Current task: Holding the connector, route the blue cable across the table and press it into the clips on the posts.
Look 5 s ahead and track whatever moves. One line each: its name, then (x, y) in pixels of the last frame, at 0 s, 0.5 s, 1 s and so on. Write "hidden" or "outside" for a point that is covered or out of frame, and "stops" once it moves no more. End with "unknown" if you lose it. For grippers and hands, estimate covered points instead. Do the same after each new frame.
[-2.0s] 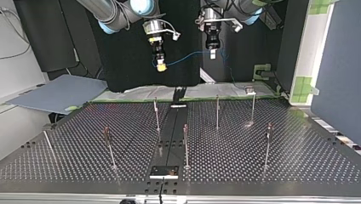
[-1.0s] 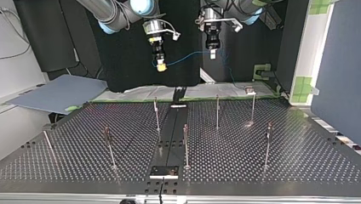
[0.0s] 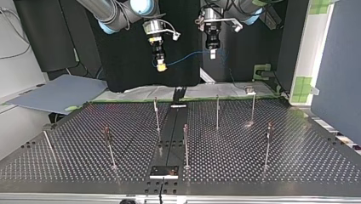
robot's right gripper: (162, 67) (162, 67) (162, 67) (162, 67) (162, 67) (162, 67) (162, 67) (162, 67) (165, 66) (168, 63) (172, 68)

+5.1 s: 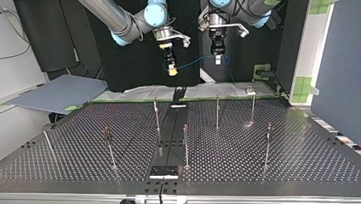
blue cable with connector: (215, 57) (223, 64) (232, 71) (238, 79) (243, 88) (247, 97) (251, 104) (254, 109) (256, 114) (258, 120) (257, 123)
robot's left gripper: (218, 64) (232, 69) (244, 78) (256, 84) (264, 93) (272, 103) (281, 114) (287, 120) (287, 127) (295, 135) (299, 141)
robot's right gripper: (173, 71) (181, 87) (192, 92) (199, 97) (206, 103) (209, 112) (214, 125) (218, 129) (216, 127) (217, 130) (217, 133)

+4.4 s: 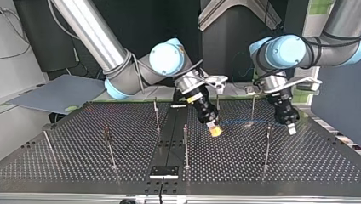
blue cable with connector: (258, 119) (257, 123) (257, 126) (257, 127) (257, 124) (255, 121) stops
robot's left gripper: (294, 133) (297, 139) (292, 144) (287, 143) (292, 138) (281, 128) (277, 117) (276, 115) (267, 114) (256, 120) (251, 131)
robot's right gripper: (217, 129) (218, 133) (214, 135) (211, 139) (213, 135) (211, 133) (209, 132) stops

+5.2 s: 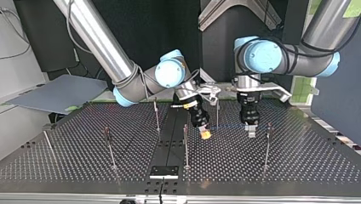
blue cable with connector: (254, 121) (254, 118) (254, 115) (253, 111) (252, 104) (250, 103) (249, 103) (248, 103) (247, 106) stops
robot's left gripper: (251, 133) (251, 132) (248, 127) (244, 115) (239, 104) (233, 99) (230, 98) (231, 105) (231, 111) (234, 117) (234, 110)
robot's right gripper: (207, 131) (207, 131) (204, 130) (200, 119) (195, 107) (192, 101) (188, 102) (184, 104) (180, 110) stops

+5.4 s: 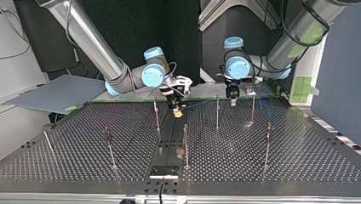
blue cable with connector: (243, 103) (228, 94) (218, 91) (219, 94) (219, 96) (219, 97) (219, 97) (219, 98) (218, 99) (216, 101) (215, 105)
robot's left gripper: (233, 102) (232, 97) (228, 90) (213, 92) (208, 98) (204, 104) (200, 107) (201, 105) (202, 109) (205, 114) (209, 117)
robot's right gripper: (179, 111) (179, 111) (178, 110) (177, 108) (176, 108) (175, 108) (175, 109) (174, 109) (174, 110) (170, 120) (166, 127)

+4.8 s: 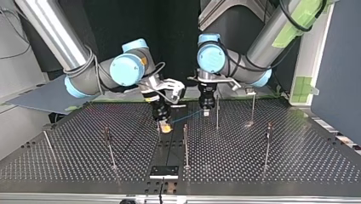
blue cable with connector: (216, 102) (214, 109) (212, 116) (208, 122) (207, 126) (205, 133) (202, 134) (201, 131) (201, 127) (199, 125) (198, 125)
robot's left gripper: (207, 115) (211, 121) (212, 132) (209, 133) (209, 139) (206, 148) (209, 148) (207, 143) (206, 133) (199, 114) (184, 114)
robot's right gripper: (168, 125) (163, 126) (160, 125) (156, 129) (153, 131) (147, 136) (137, 139) (137, 139) (139, 138) (138, 137) (135, 138)

